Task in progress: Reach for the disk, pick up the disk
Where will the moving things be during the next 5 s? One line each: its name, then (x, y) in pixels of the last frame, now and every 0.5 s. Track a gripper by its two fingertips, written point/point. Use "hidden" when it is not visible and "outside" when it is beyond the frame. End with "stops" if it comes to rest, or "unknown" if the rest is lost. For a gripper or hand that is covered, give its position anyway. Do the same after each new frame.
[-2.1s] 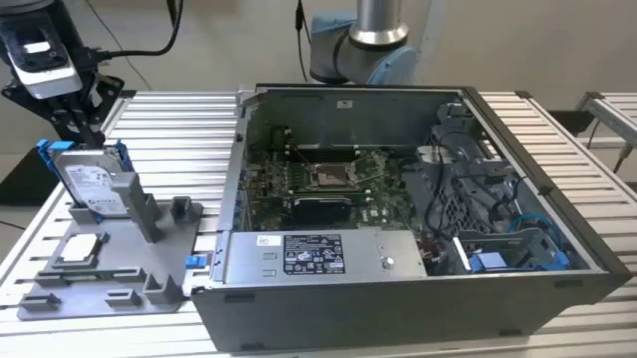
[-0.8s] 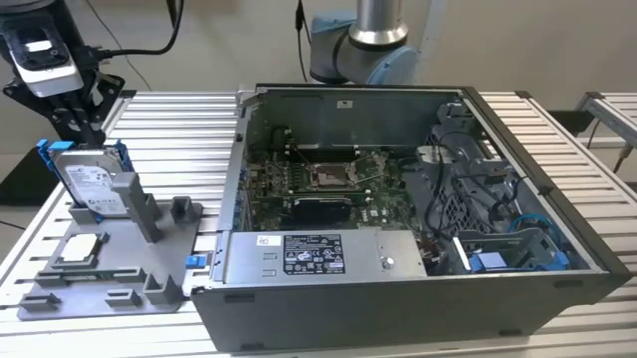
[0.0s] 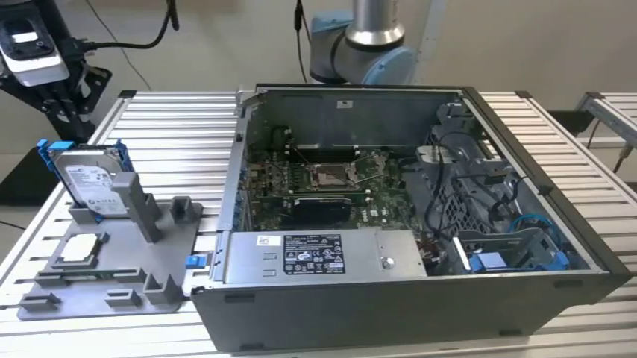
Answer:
gripper: (89, 135)/(89, 135) (75, 133)/(75, 133) (66, 134)/(66, 134) (61, 137)/(61, 137) stops

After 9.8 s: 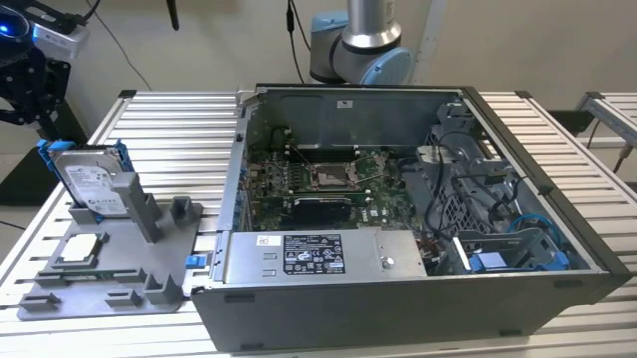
gripper: (54, 140)/(54, 140) (54, 140)/(54, 140) (54, 140)/(54, 140) (54, 140)/(54, 140) (56, 141)/(56, 141) (58, 141)/(58, 141) (65, 133)/(48, 145) (78, 117)/(28, 153) (79, 120)/(32, 156) (80, 123)/(37, 160) (81, 126)/(42, 164)

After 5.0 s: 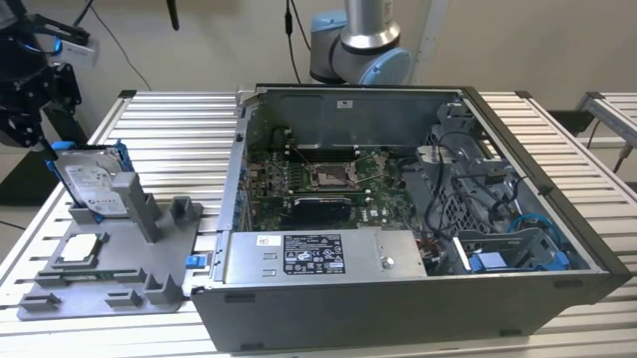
gripper: (81, 126)/(42, 164) (82, 131)/(45, 168) (84, 136)/(50, 173) (86, 138)/(53, 176) (86, 138)/(53, 176) (86, 139)/(53, 176) (88, 141)/(55, 179) (90, 145)/(59, 184) (93, 150)/(62, 188) (96, 153)/(66, 192) (98, 154)/(69, 193)

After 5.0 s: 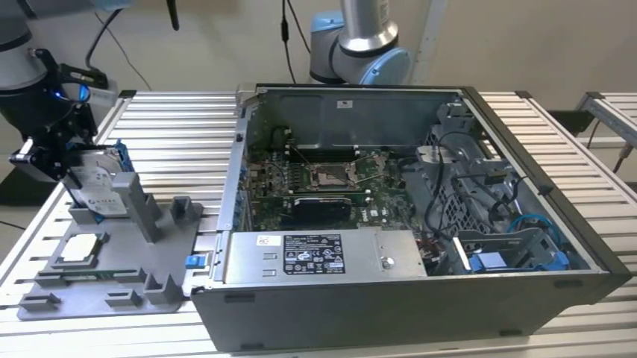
gripper: (98, 154)/(69, 193) (99, 155)/(71, 194) (99, 155)/(72, 194) (100, 156)/(72, 194) (100, 156)/(72, 194) (90, 179)/(90, 179) stops

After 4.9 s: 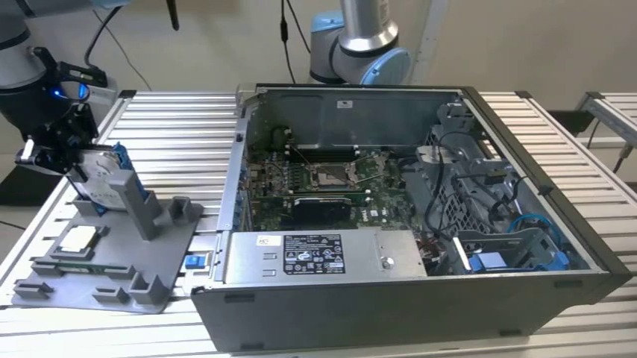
hard disk in blue caddy: (99, 177) (99, 177) (99, 177) (99, 177) (99, 176) (99, 174) (98, 171) (96, 166) (94, 162) (89, 153) (83, 143)
gripper: (88, 176)/(88, 176) (88, 176)/(88, 176) (88, 176)/(88, 176) (88, 176)/(88, 176) (88, 175)/(88, 175) (87, 174)/(87, 174) (85, 172)/(85, 172) (83, 168)/(83, 168) (82, 164)/(82, 164) (75, 155)/(75, 155) (68, 143)/(68, 143)

